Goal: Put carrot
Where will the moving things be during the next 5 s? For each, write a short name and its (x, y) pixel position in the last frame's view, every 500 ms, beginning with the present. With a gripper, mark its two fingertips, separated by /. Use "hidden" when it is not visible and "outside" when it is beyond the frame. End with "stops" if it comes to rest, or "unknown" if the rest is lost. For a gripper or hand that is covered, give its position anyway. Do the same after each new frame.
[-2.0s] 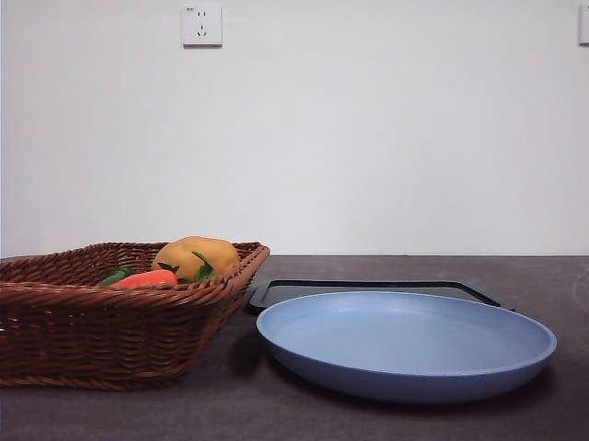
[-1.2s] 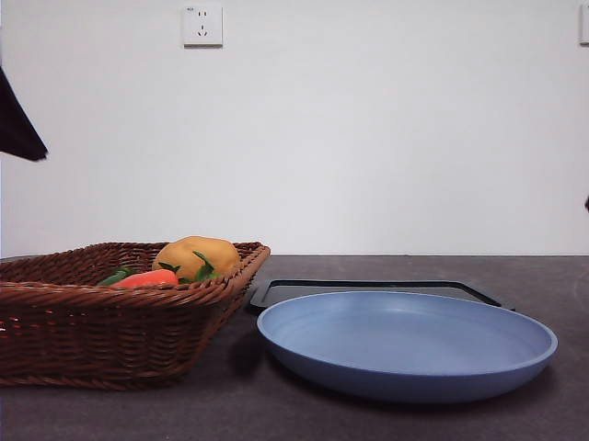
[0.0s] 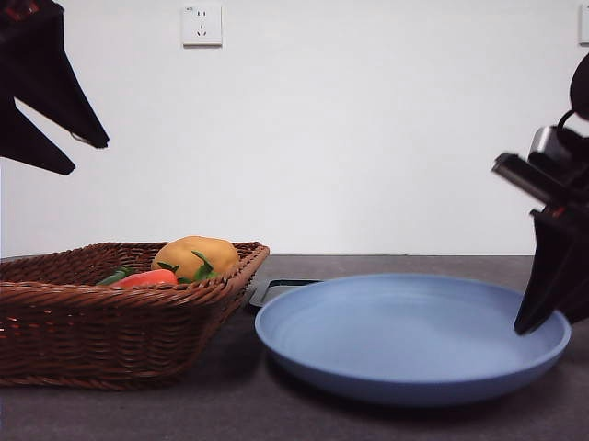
blue plate: (412, 338) (463, 250) (464, 245) (464, 244) (463, 244) (462, 246) (462, 254) (451, 259) (394, 275) (387, 283) (387, 284)
toy carrot with green leaves: (131, 288) (131, 288) (131, 288) (120, 281) (274, 80) (396, 151) (442, 221) (450, 241) (395, 265) (389, 273) (389, 274)
left gripper: (104, 144)/(71, 171) (147, 177)/(112, 186) (151, 276)/(122, 276) (152, 285)/(126, 281) (292, 57)/(250, 83) (440, 130)/(390, 137) (478, 179)/(421, 176) (399, 74)/(354, 98) outside outside (224, 14)/(204, 0)
right gripper: (519, 331)/(534, 339) (577, 245)/(587, 256) (578, 240)/(587, 251) (578, 239)/(587, 250) (576, 238)/(587, 249) (577, 239)/(587, 250) (579, 244)/(587, 255) (562, 255)/(570, 265) (474, 270)/(483, 279) (451, 274)/(476, 290) (509, 185)/(517, 185)

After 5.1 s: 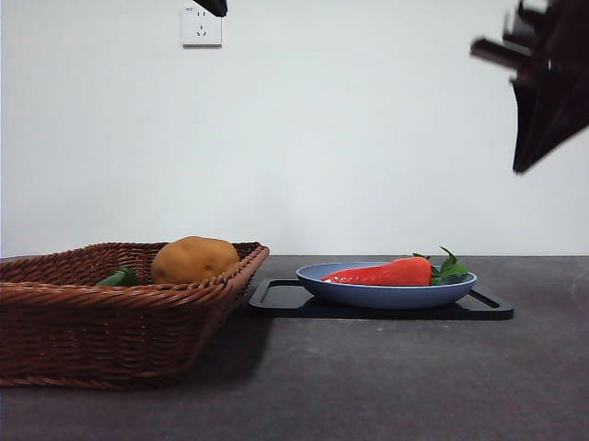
left gripper: (224, 14)/(204, 0) outside (34, 46)/(0, 71) (10, 62)/(0, 92) outside outside outside outside outside outside outside
right gripper: (517, 172)/(523, 170) (506, 53)/(511, 53) outside (533, 97)/(539, 107) (533, 96)/(539, 106) (532, 94)/(538, 105) (533, 94)/(538, 105) outside outside outside outside

